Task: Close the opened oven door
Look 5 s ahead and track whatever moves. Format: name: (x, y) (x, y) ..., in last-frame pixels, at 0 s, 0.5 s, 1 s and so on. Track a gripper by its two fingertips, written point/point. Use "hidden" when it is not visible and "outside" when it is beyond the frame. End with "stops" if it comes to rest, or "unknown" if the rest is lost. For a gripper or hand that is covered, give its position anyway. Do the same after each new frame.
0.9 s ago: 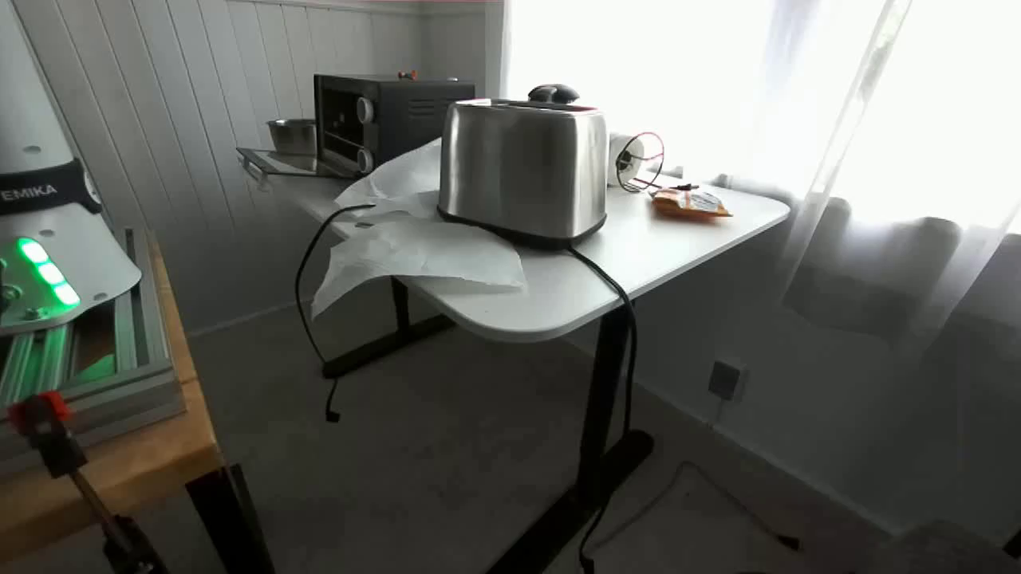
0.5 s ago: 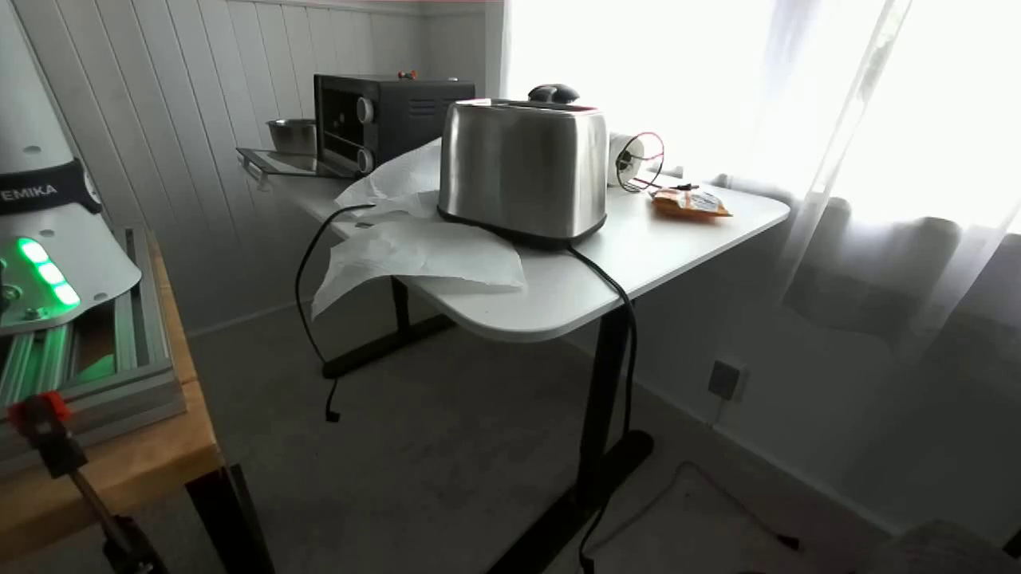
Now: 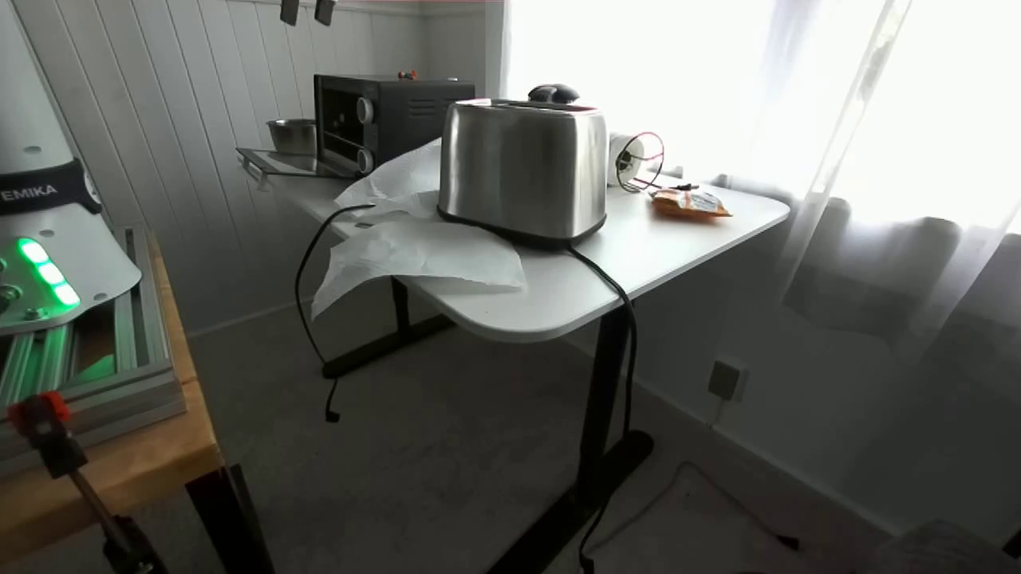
gripper: (323, 22)/(291, 25) (334, 116)/(312, 104) (336, 131)/(315, 115) (344, 151)/(323, 121) (329, 158)/(307, 122) (305, 158)/(285, 118) (301, 168)/(285, 126) (318, 182)/(304, 141) (319, 189)/(308, 148) (311, 187)/(301, 145) (308, 171)/(300, 125)

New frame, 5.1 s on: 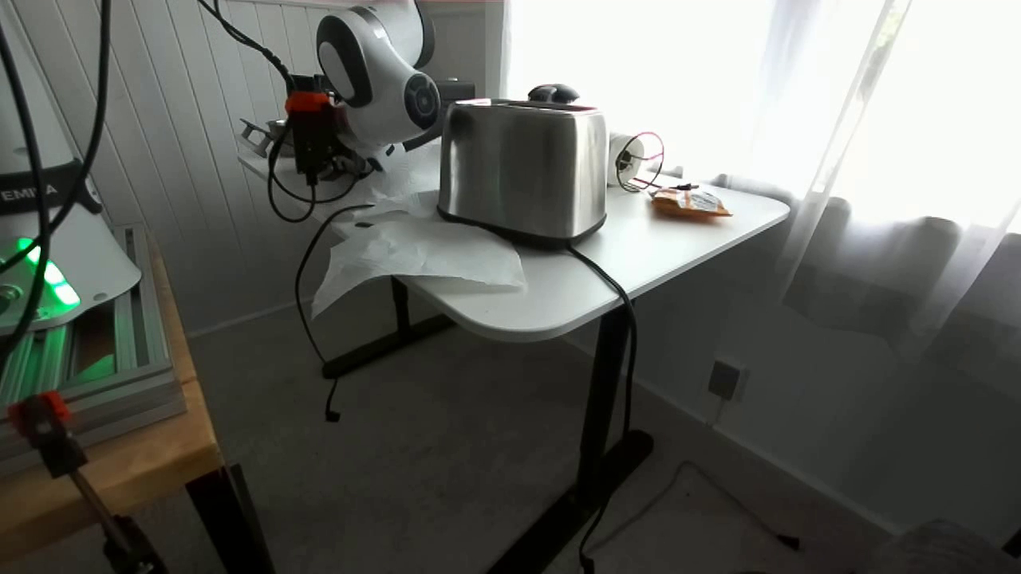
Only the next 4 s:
glass oven door: (295, 147) (306, 132) (316, 128) (327, 124) stops
gripper: (309, 166)/(303, 120) (319, 145)/(319, 98) (319, 121)/(316, 70) (335, 115)/(326, 64) (350, 108)/(340, 65) (332, 101)/(319, 72) (300, 54)/(285, 37) (300, 44)/(283, 28) (312, 8)/outside

